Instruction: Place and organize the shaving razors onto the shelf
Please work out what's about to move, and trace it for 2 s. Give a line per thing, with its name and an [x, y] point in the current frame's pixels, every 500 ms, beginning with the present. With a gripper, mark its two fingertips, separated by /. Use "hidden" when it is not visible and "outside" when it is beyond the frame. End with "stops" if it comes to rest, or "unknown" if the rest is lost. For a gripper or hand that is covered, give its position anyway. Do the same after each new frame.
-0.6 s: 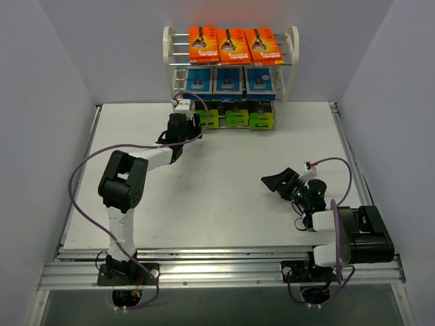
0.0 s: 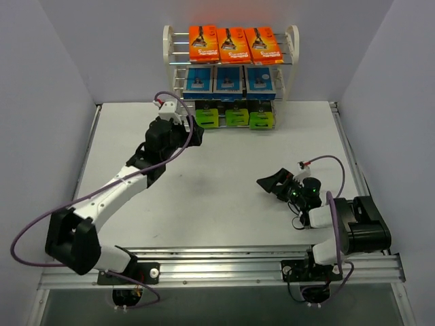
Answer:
robot's left gripper: [183, 130]/[202, 130] [153, 140]/[178, 144] [156, 166]/[180, 170] [152, 166]/[176, 167] [141, 163]/[166, 161]
robot's right gripper: [258, 181]/[269, 187] [260, 150]/[277, 155] [286, 146]/[309, 153] [289, 152]/[313, 159] [288, 158]/[311, 166]

